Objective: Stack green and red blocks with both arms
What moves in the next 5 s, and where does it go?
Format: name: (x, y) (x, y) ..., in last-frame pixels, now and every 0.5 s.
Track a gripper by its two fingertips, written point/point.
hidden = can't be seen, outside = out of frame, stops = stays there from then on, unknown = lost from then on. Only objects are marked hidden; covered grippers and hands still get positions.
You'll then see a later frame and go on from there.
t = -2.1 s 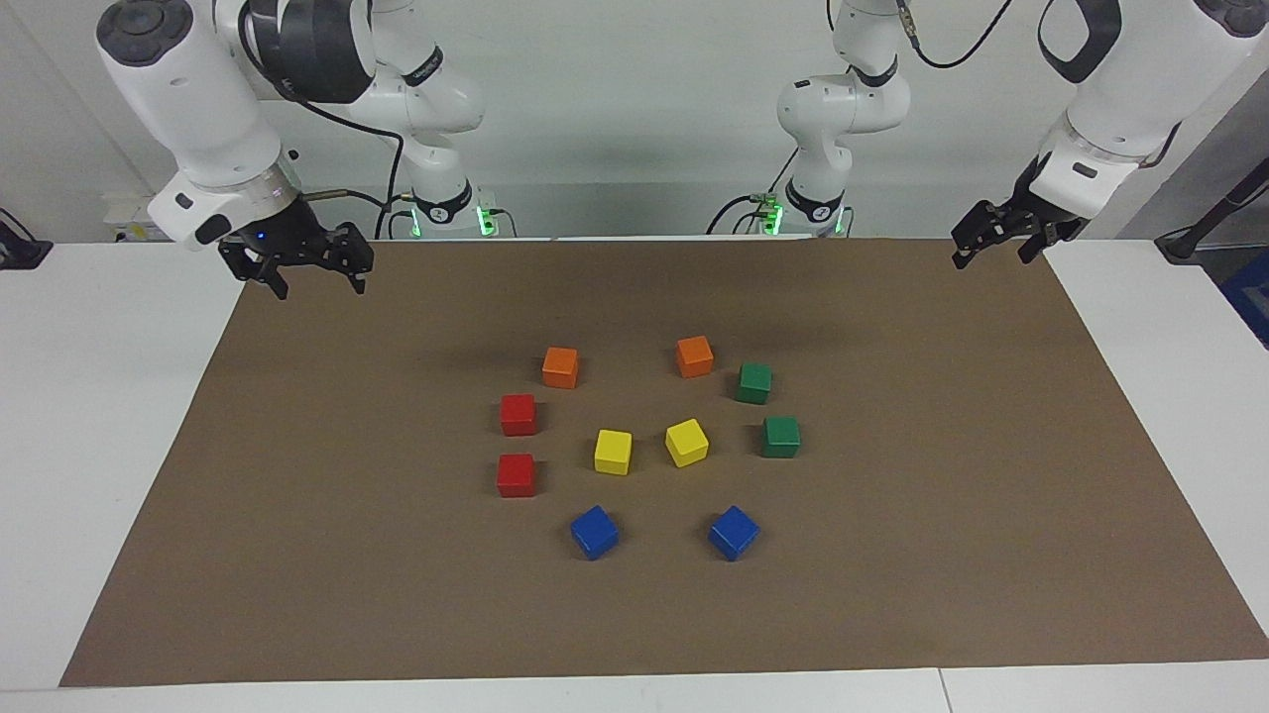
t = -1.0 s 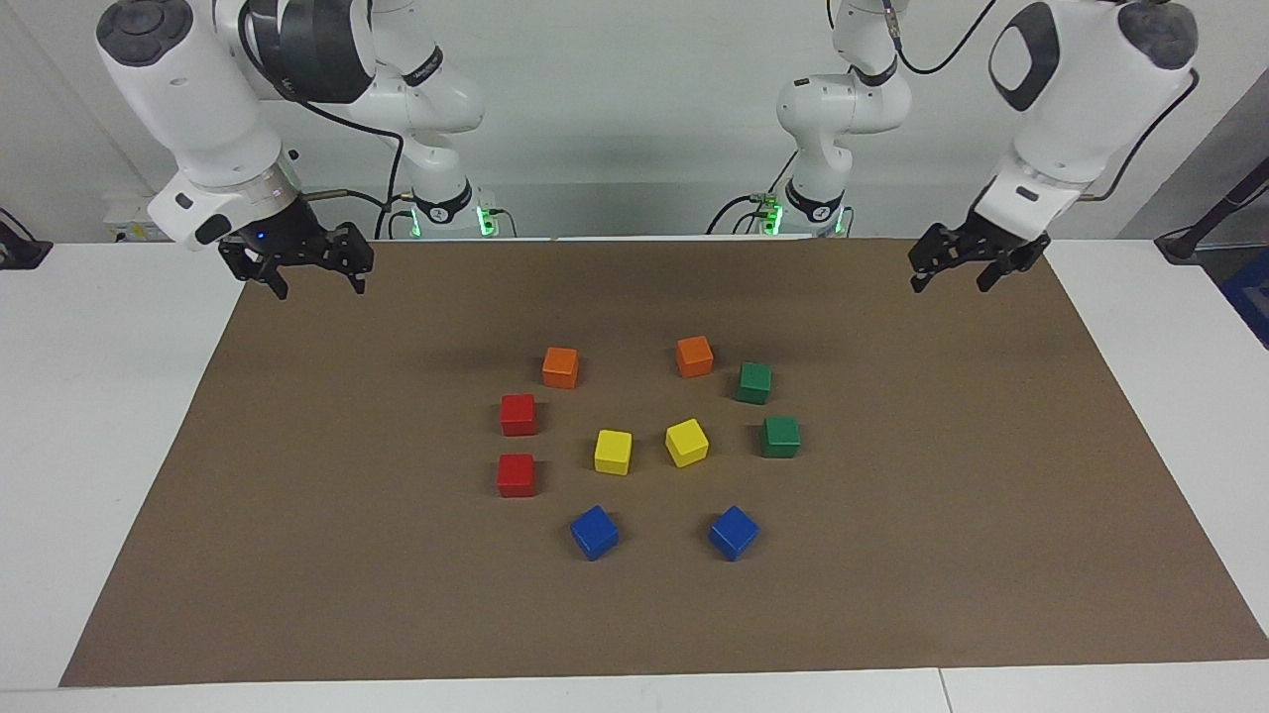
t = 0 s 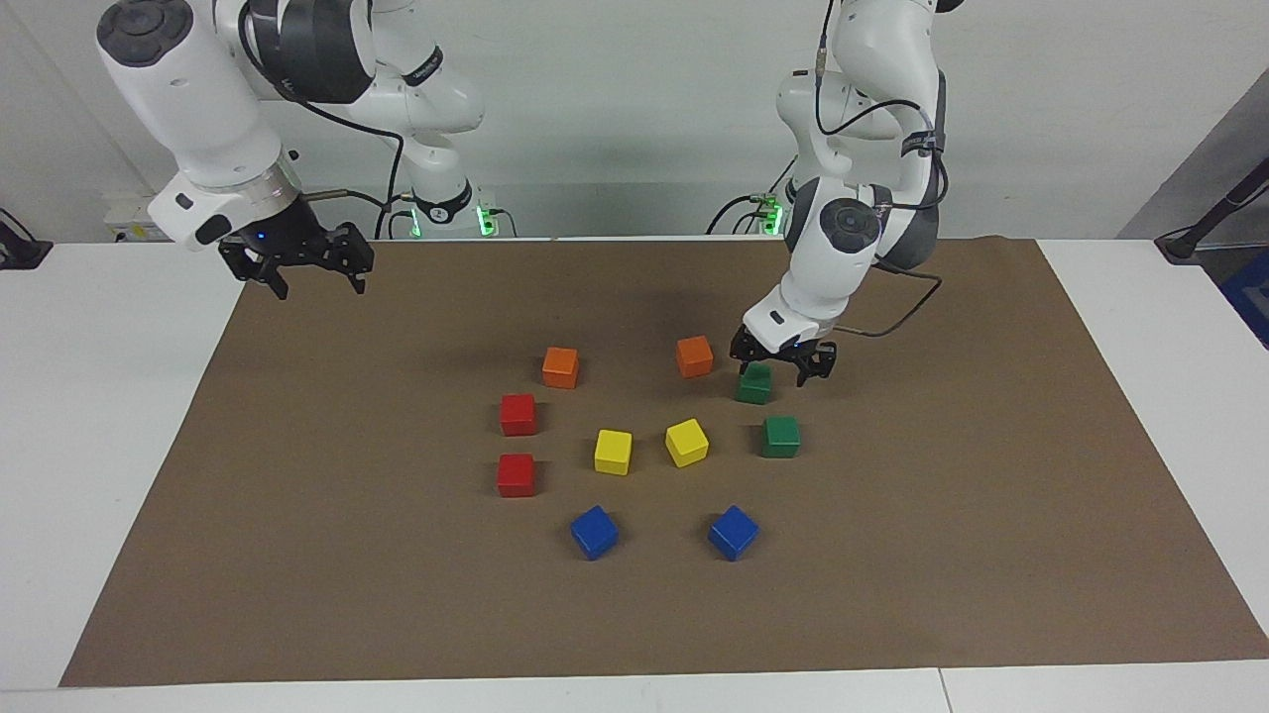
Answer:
green block: (754, 382) (754, 382) (754, 382) (754, 382) (751, 382) (781, 372) (895, 339) (969, 333) (975, 352) (965, 360) (964, 360)
robot's left gripper: (745, 372)/(798, 383) (732, 372)/(783, 384) (730, 373)/(781, 385) (724, 380)/(770, 392) (729, 384)/(758, 392) (754, 380)/(784, 386) (880, 336)/(912, 338) (971, 334)/(1002, 334) (960, 354)/(989, 354) (951, 365)/(978, 363) (950, 368)/(976, 366)
robot's right gripper: (286, 293)/(358, 288) (291, 293)/(363, 289) (373, 288)/(443, 287) (455, 329)/(520, 332) (471, 382)/(531, 384) (473, 391)/(530, 394) (473, 392)/(528, 395) (479, 397)/(534, 399) (480, 399)/(535, 399) (485, 409)/(539, 409) (501, 417)/(535, 416)

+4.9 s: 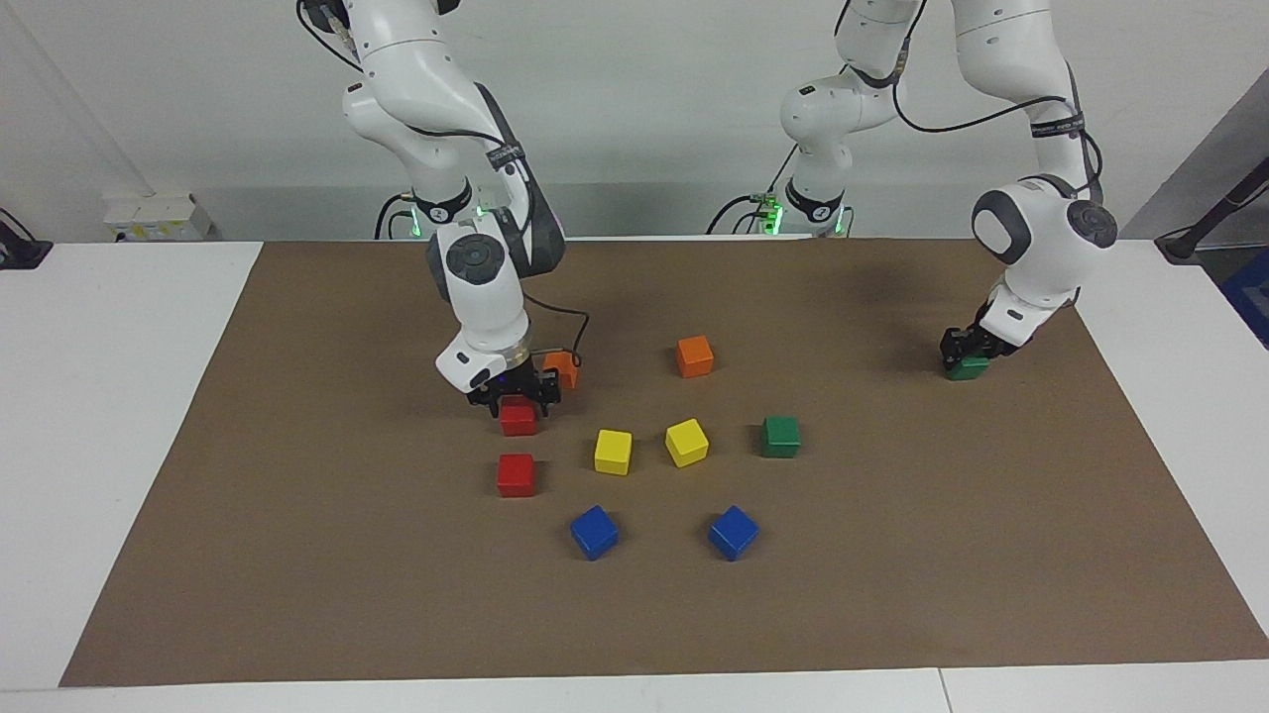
green block: (781, 436) (781, 436) (781, 436) (781, 436) (781, 436) (781, 436) (781, 436) (781, 436) (818, 420) (957, 350) (1012, 344)
red block: (517, 414) (485, 412) (359, 429) (353, 436) stops
robot's left gripper: (950, 367)/(976, 366) (948, 365)/(979, 365) (988, 342)/(1046, 345) (873, 371)/(932, 373) (789, 415)/(846, 419) (768, 432)/(823, 437) (761, 437)/(814, 442) (756, 440)/(799, 444) (789, 430)/(821, 432) (939, 345)/(972, 344) (997, 351)/(1026, 350)
robot's right gripper: (497, 415)/(543, 414) (451, 415)/(485, 413) (323, 427)/(359, 422) (339, 436)/(373, 431) (342, 445)/(375, 441) (343, 448)/(376, 443) (328, 442)/(385, 434) (326, 392)/(394, 385) (442, 422)/(506, 416) (462, 448)/(521, 447) (470, 470)/(529, 470)

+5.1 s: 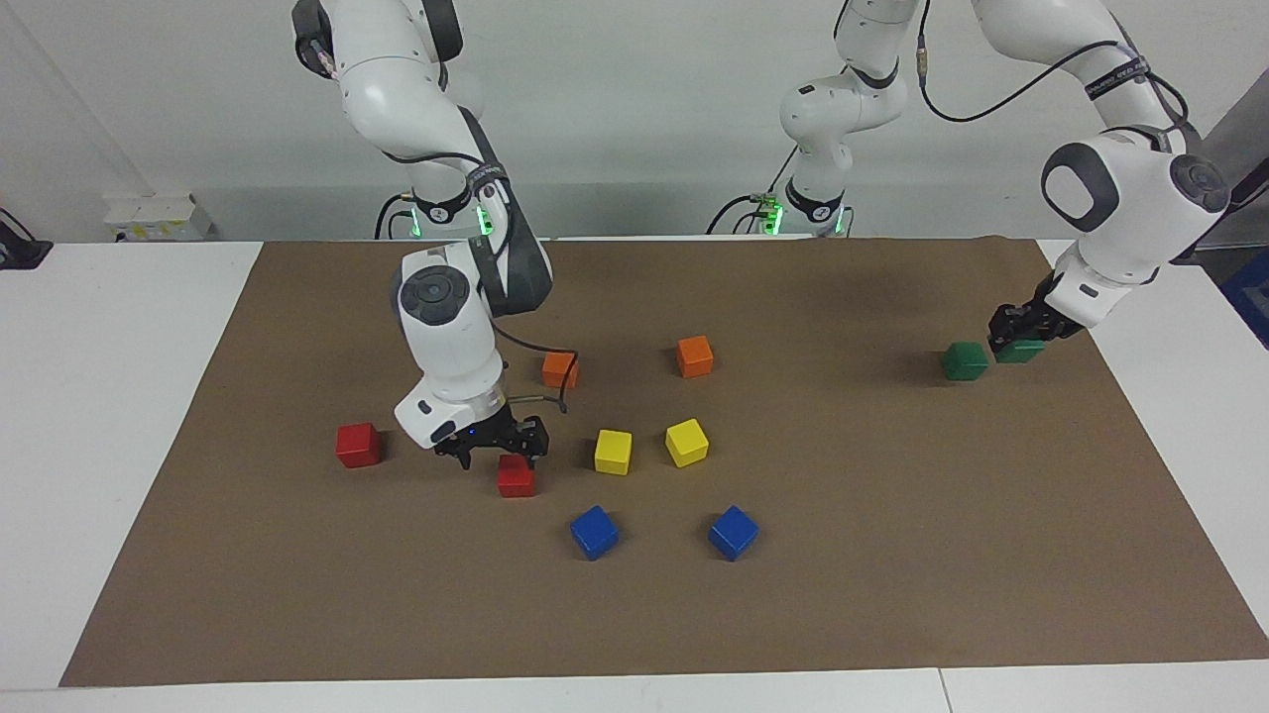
green block: (1019, 345) (1004, 348) (989, 350) stops
red block: (515, 473) (515, 473) (505, 470) (434, 452) (331, 428) (333, 431) (340, 430) stops
robot's left gripper: (992, 353)/(1021, 352) (973, 355)/(1001, 354) (973, 354)/(1001, 353) (972, 354)/(1001, 353) (971, 353)/(1001, 353) (961, 351)/(999, 352) (953, 349)/(1002, 351) (991, 336)/(1048, 340) (1004, 300)/(1065, 299) (979, 267)/(1039, 259) (971, 258)/(1031, 250)
robot's right gripper: (471, 474)/(530, 475) (479, 480)/(536, 481) (497, 478)/(532, 478) (427, 453)/(464, 450) (297, 426)/(336, 422) (325, 434)/(361, 429) (330, 431)/(365, 426) stops

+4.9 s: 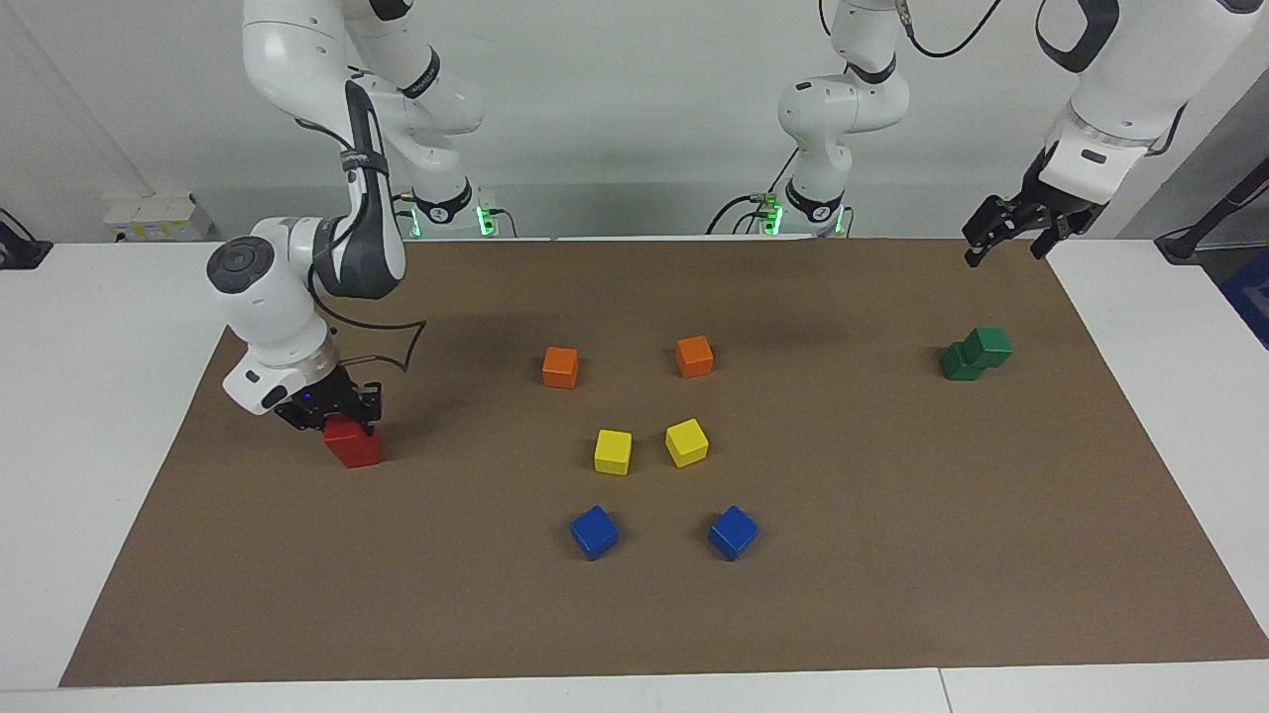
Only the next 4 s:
robot's right gripper: (334, 436)/(369, 432) (337, 433)/(370, 429) (335, 433)/(369, 429) (333, 433)/(367, 429) (320, 431)/(377, 424) (303, 426)/(366, 419) (268, 344)/(340, 337) (265, 286)/(340, 283) (266, 291)/(340, 288)

